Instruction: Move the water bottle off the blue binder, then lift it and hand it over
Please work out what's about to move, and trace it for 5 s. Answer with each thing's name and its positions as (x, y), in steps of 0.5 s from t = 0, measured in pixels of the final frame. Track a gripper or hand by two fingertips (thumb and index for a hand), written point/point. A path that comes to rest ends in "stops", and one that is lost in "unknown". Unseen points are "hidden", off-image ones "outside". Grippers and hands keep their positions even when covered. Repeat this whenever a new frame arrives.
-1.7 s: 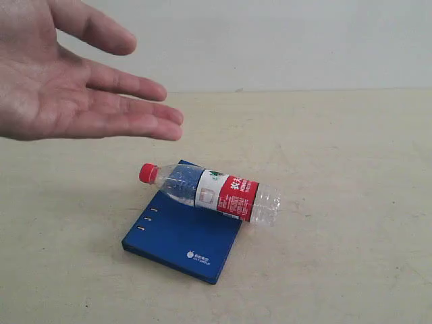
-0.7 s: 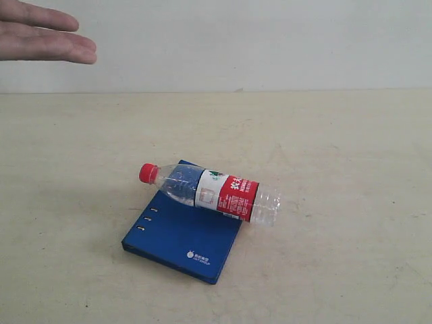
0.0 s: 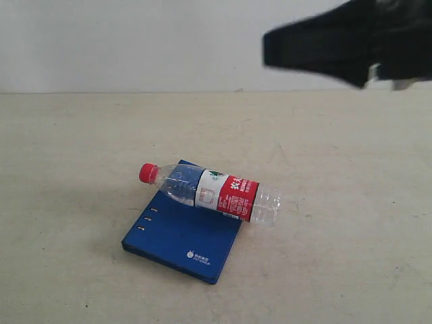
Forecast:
clear water bottle with red cap: (211, 194) (212, 194) (214, 195) (216, 196) (254, 139) (289, 104) (321, 104) (324, 104) stops
blue binder: (191, 221) (193, 221) (194, 221) (196, 221) (200, 220) stops
human hand: outside outside outside (5, 6)/(18, 35) (11, 9)/(22, 36) (27, 24)/(39, 51) (57, 54)/(76, 86) (50, 44)/(69, 73) (22, 17)/(36, 41) (9, 1)/(24, 18) (13, 0)/(30, 7)
robot's right gripper: (260, 50)/(260, 50) (164, 140)/(167, 131) (127, 188)/(142, 150) (155, 190)/(168, 156) (185, 154)/(196, 136) (304, 33)/(327, 32) (306, 56)/(327, 54) (317, 19)/(351, 15) outside outside (354, 230)/(384, 242)

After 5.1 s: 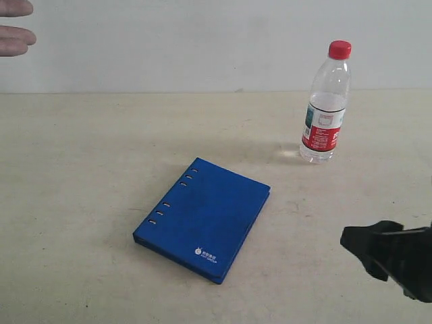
blue binder: (203, 219) (203, 219) (203, 219) (203, 219) (203, 218) (200, 216) (197, 211) (194, 205) (186, 206) (180, 207) (166, 193)
robot's left gripper: outside outside (107, 217)/(119, 214) (149, 200)/(167, 190) (153, 194)/(171, 186) (163, 196)/(177, 186) (164, 196)/(179, 186) (165, 195)/(179, 189) (165, 192)/(178, 192) (175, 184)/(182, 185) (171, 175)/(175, 176)
robot's right gripper: (341, 234)/(372, 244) (245, 272)/(260, 271) (236, 287)/(261, 284) (237, 202)/(274, 209) (232, 221)/(259, 227) (188, 235)/(219, 242) (155, 234)/(182, 238) (180, 222)/(192, 224) (175, 238)/(186, 234) (171, 248)/(181, 243) (172, 262)/(200, 247)

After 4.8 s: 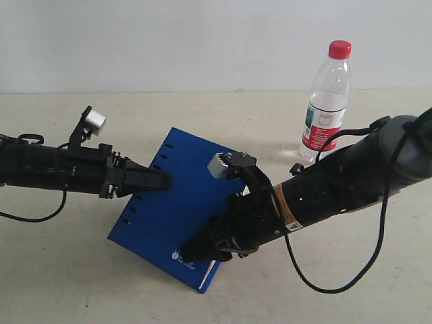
blue binder: (182, 207) (142, 172) (101, 137) (61, 103) (59, 73) hidden hidden hidden hidden (155, 33) (195, 40)
human hand: outside outside outside (113, 7)/(163, 41) outside outside outside outside outside (129, 3)/(121, 48) (157, 2)/(140, 52)
robot's left gripper: (176, 182)/(181, 184) (153, 155)/(159, 159) (104, 140)/(114, 148) (4, 48)/(19, 61) outside outside outside stops
robot's right gripper: (181, 255)/(194, 248) (188, 248)/(220, 231) (259, 190)/(260, 189) (296, 141)/(297, 141) (298, 136)/(299, 135) (307, 122)/(307, 122) outside outside (402, 241)/(403, 240) outside outside

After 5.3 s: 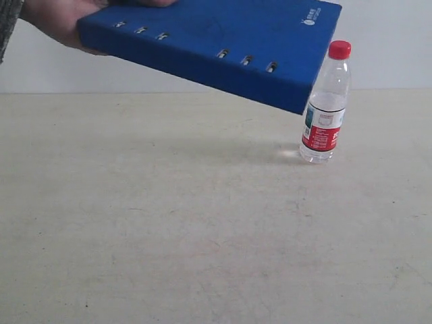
blue binder: (219, 45) (201, 40) (182, 36) (154, 56) (136, 103) (129, 126) (129, 122) (130, 117) (129, 119) (126, 119) (122, 120)
human hand: (174, 1)/(152, 54) (152, 1)/(131, 49) (130, 0)/(110, 44) (116, 20)/(95, 66) (107, 64)/(83, 115) (101, 86)/(76, 138) (100, 82)/(76, 135) (100, 76)/(77, 130) (99, 79)/(75, 133) (96, 79)/(72, 133) (92, 82)/(69, 135)

